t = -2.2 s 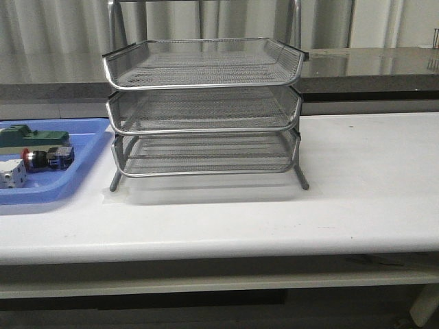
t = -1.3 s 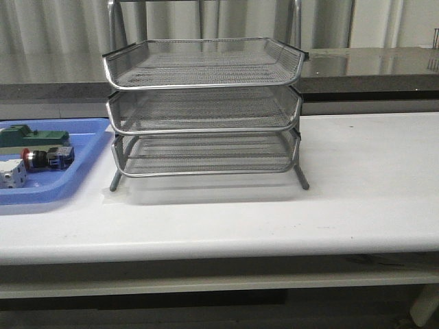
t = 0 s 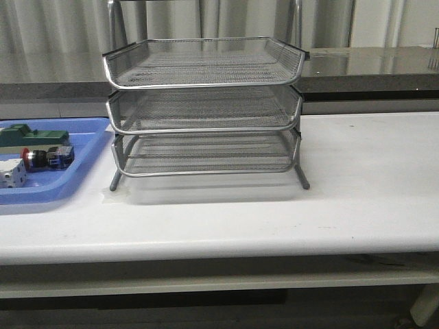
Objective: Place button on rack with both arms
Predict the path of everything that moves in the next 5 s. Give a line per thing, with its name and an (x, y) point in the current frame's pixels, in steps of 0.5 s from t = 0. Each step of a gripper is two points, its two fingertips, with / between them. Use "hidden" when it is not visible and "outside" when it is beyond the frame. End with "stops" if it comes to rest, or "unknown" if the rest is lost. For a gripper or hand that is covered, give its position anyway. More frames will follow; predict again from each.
silver mesh tray: (204, 109) (204, 109) (204, 109) (204, 109) (204, 109) (204, 109) (204, 109) (203, 111) (202, 113) (200, 117) (198, 124)
robot's right gripper: outside (408, 70)/(438, 96) (327, 95)/(343, 123) (292, 119)/(306, 143) (280, 114)/(293, 137) (274, 116)/(284, 137) (275, 121)/(279, 130) (275, 124)/(278, 131) (274, 135)/(277, 143) (277, 148)/(280, 156) (281, 166)/(285, 175)

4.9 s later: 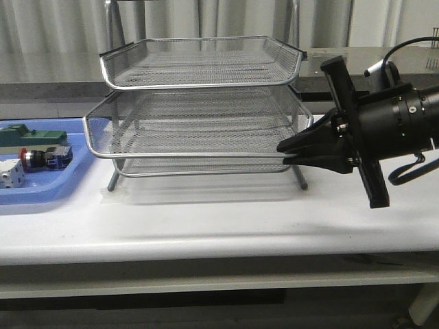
robot's right gripper: (280, 161)/(284, 170) (282, 177)/(285, 187) (279, 171)/(288, 196) (273, 169)/(281, 196) (276, 150)/(286, 178) (344, 149)/(366, 171) outside outside outside outside outside

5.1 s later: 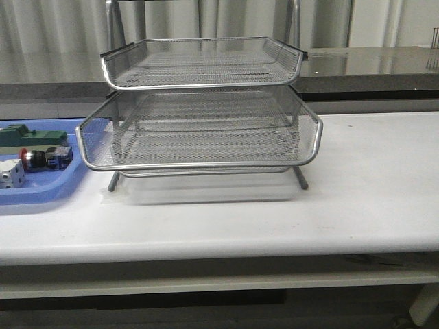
red push button: (47, 158) (47, 158) (47, 158) (47, 158) (47, 158) (47, 158) (47, 158) (47, 158) (47, 158) (34, 117) (17, 64)
robot's left gripper: outside outside outside outside outside (18, 100)/(36, 122) (46, 118)/(57, 142) (46, 149)/(54, 174) (50, 156)/(56, 174) (47, 155)/(51, 166) (10, 67)/(19, 76)

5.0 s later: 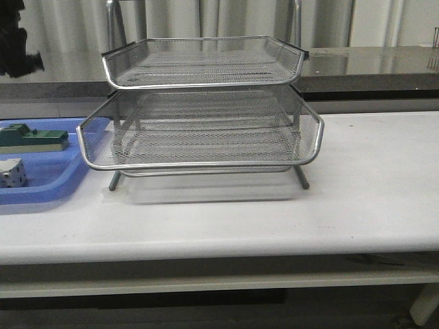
red push button: (17, 64) (79, 38) (140, 12) (169, 29) (176, 76) (184, 123) (187, 136) stops
robot's left gripper: (10, 67)/(19, 76) outside outside (179, 43)/(187, 49) (188, 108)/(195, 115) (187, 114)/(197, 124) (185, 100)/(199, 111) outside outside outside outside

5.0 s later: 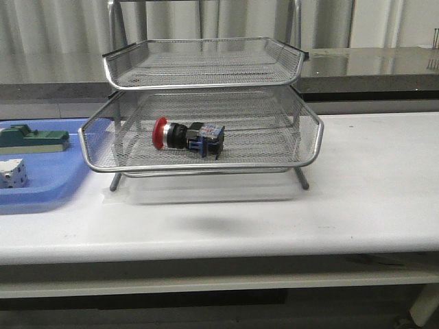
red push button: (187, 136) (187, 136) (187, 136) (187, 136) (187, 136) (187, 136) (187, 136) (190, 130) (194, 117) (195, 112) (195, 112)
silver mesh tray: (200, 129) (200, 129) (200, 129) (200, 129) (200, 129) (200, 129) (200, 129) (201, 124) (203, 114) (204, 110) (204, 110)
robot's right gripper: outside outside outside outside outside (353, 149)/(353, 149) (281, 201)/(281, 201) (250, 190)/(250, 190) (237, 169)/(237, 169) (242, 154)/(242, 154) (232, 163)/(232, 163)

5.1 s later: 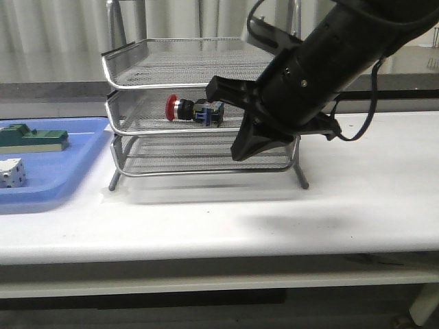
robot's right gripper: (235, 155)/(235, 155) (311, 115)/(311, 115) outside outside outside outside outside outside stops

